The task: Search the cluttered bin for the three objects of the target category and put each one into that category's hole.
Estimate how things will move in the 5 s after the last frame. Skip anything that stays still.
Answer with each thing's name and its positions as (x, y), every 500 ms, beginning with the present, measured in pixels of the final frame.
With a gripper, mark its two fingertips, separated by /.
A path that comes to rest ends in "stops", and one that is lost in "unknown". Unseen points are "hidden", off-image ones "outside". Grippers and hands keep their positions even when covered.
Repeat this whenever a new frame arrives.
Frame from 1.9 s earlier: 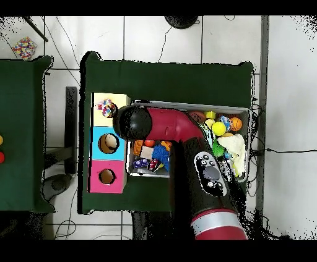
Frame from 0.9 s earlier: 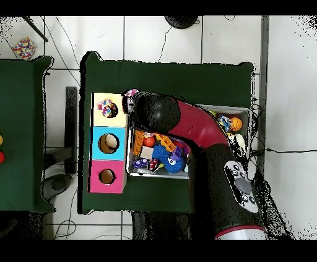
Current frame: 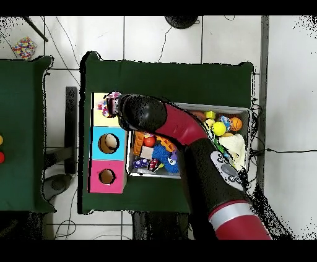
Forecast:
multicolored dotted pouch: (114, 100) (109, 106) (107, 109) stops
gripper: (119, 102)/(119, 102) (116, 109)/(116, 109) (113, 113)/(113, 113) (113, 113)/(113, 113) (112, 111)/(112, 111) (108, 110)/(113, 110) (108, 110)/(113, 110) (110, 111)/(112, 110) (113, 110)/(113, 110) stops

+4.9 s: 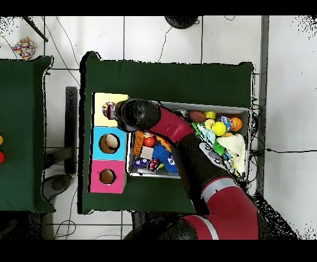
gripper: (114, 111)/(114, 111) (115, 111)/(115, 111) (106, 110)/(115, 110) (106, 110)/(116, 110) (109, 110)/(114, 110) (113, 111)/(113, 111) (113, 111)/(113, 111) (117, 111)/(117, 111) (118, 110)/(118, 110) (114, 109)/(117, 108) (111, 110)/(118, 108)

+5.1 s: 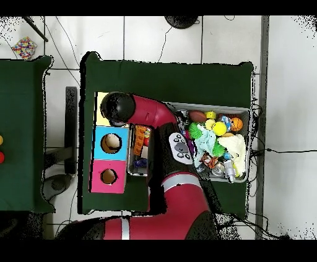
gripper: (111, 110)/(118, 108) (111, 110)/(118, 108) (113, 110)/(118, 109) (119, 110)/(119, 110) (119, 110)/(119, 110) (115, 110)/(119, 110) (115, 110)/(119, 109) (117, 110)/(121, 109) (128, 105)/(139, 104) (145, 114)/(156, 113) (157, 118)/(167, 116)

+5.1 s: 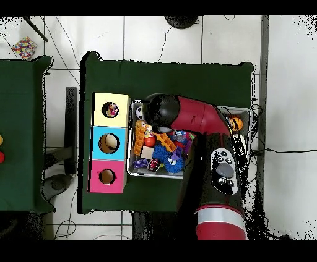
gripper: (158, 118)/(169, 116) (160, 119)/(170, 117) (161, 119)/(171, 117) (167, 116)/(177, 114) (170, 116)/(179, 114) (166, 118)/(175, 117) (160, 120)/(170, 120) (150, 121)/(160, 121) (145, 121)/(155, 120) (144, 125)/(153, 124) (145, 128)/(154, 126)

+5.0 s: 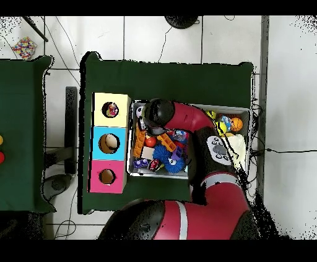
multicolored dotted pouch: (150, 131) (150, 131) (150, 131) (150, 131) (150, 131) (150, 131) (149, 130) (147, 122) (136, 113) (121, 114) (106, 120)
gripper: (145, 128)/(154, 126) (148, 126)/(157, 124) (149, 126)/(158, 124) (152, 126)/(157, 125) (155, 125)/(155, 125) (155, 126)/(155, 126) (153, 124)/(153, 124) (153, 118)/(154, 118) (146, 108)/(146, 108) (126, 107)/(126, 107) (113, 114)/(113, 114)

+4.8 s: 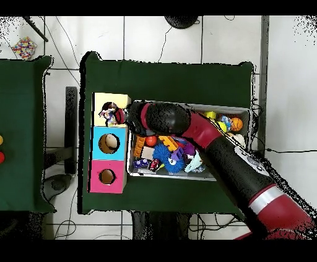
multicolored dotted pouch: (109, 117) (100, 126) (97, 127) (100, 125) (103, 123) (107, 111) (109, 105) (109, 104) (108, 108) (108, 109) (109, 110)
gripper: (117, 111)/(117, 111) (106, 119)/(106, 119) (104, 119)/(104, 118) (109, 116)/(110, 116) (112, 114)/(113, 114) (116, 105)/(117, 105) (121, 99)/(121, 99) (120, 99)/(121, 99) (120, 103)/(120, 103) (120, 105)/(120, 105) (119, 106)/(119, 106)

